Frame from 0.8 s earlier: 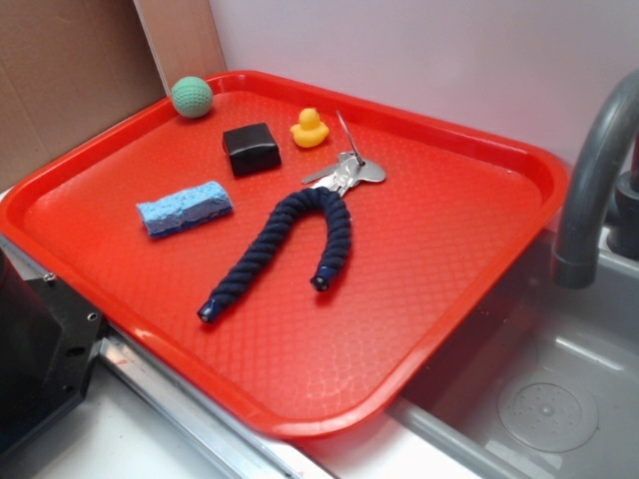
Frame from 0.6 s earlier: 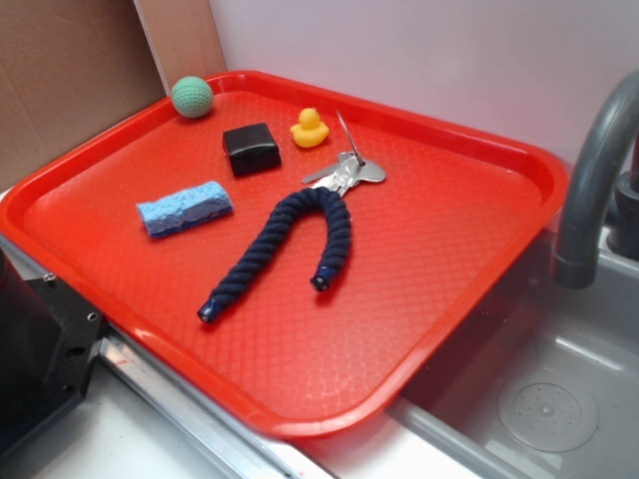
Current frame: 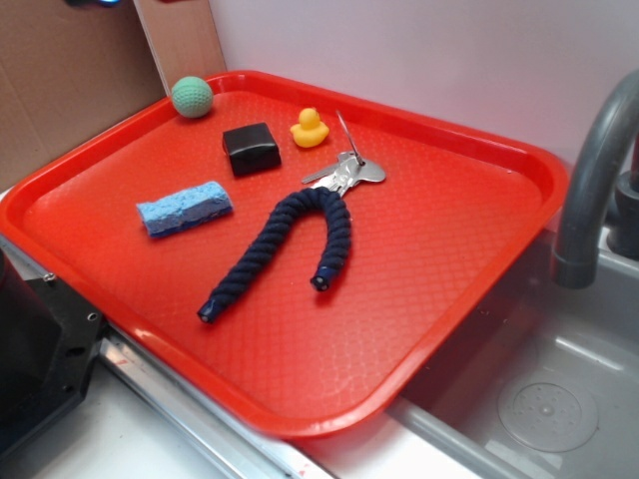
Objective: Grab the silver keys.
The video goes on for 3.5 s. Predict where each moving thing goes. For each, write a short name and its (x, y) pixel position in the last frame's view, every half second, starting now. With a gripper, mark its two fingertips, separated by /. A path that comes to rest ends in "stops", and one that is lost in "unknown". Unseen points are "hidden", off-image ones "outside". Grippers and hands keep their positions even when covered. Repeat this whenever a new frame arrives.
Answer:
silver keys on a ring: (346, 169) (346, 169) (346, 169) (346, 169) (346, 169) (346, 169) (318, 168) (235, 115)
black robot gripper: outside outside (165, 55)/(226, 37) (251, 130)/(311, 123) (299, 135)/(355, 127) (323, 153)/(369, 154) (300, 143)/(323, 146) (186, 73)/(199, 76)

